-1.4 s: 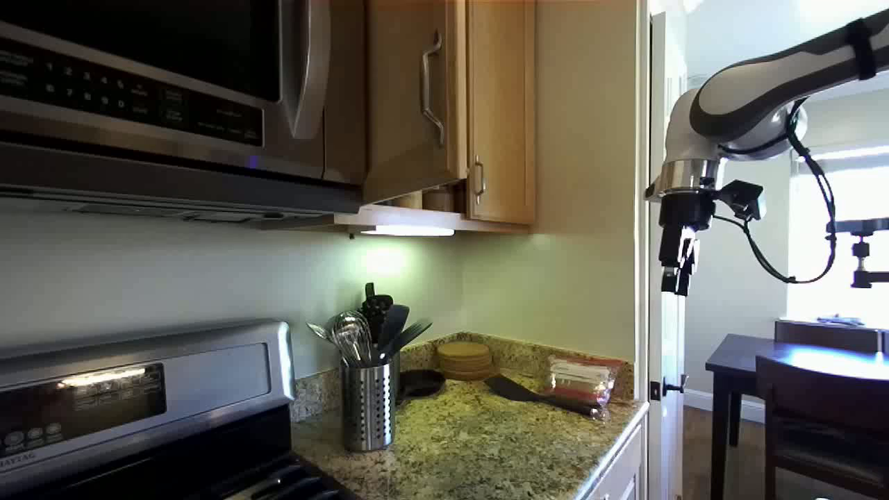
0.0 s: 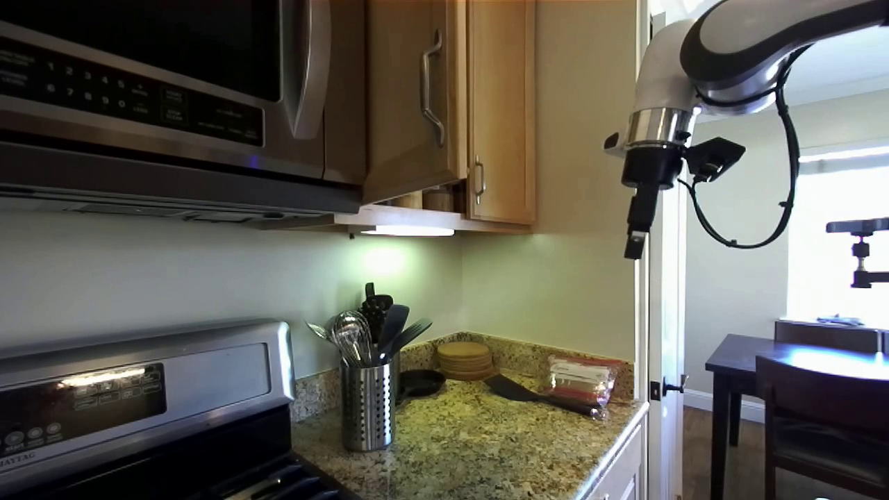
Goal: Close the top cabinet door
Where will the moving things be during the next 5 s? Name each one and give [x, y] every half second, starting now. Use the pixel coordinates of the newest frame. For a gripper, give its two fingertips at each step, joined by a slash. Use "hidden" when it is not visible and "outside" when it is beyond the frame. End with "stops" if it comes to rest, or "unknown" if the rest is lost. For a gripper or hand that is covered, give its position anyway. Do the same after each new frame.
wooden cabinet door with metal handle: [414, 94] [414, 94] [414, 94] [414, 94] [414, 94] [414, 94] [414, 94] [414, 94] [416, 95] [425, 96] [433, 97]
gripper: [631, 259]/[633, 259] [589, 221]/[583, 215] [575, 211]/[563, 204] [562, 203]/[550, 186] [534, 159]/[518, 128] [506, 103]/[491, 61] [501, 47]/outside [482, 12]/outside [446, 43]/outside [452, 53]/[427, 14] [475, 47]/[450, 14]

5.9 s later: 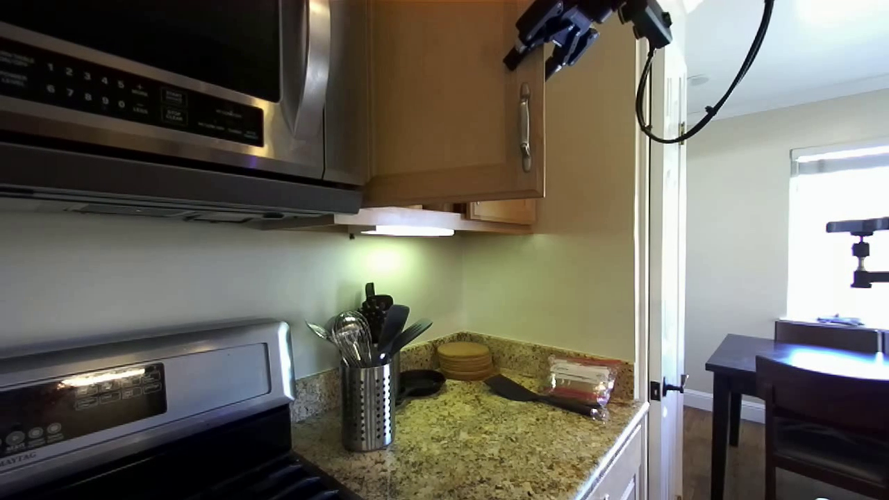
wooden cabinet door with metal handle: [454, 100] [455, 101] [455, 103] [454, 103] [448, 103] [441, 104] [436, 104] [434, 104] [432, 104] stops
gripper: [536, 78]/[508, 66] [548, 109]/[518, 106] [551, 115]/[520, 113] [543, 137]/[512, 135] [533, 159]/[501, 160] [558, 147]/[526, 150] [571, 175]/[540, 174] [588, 228]/[556, 224] [593, 248]/[560, 245] stops

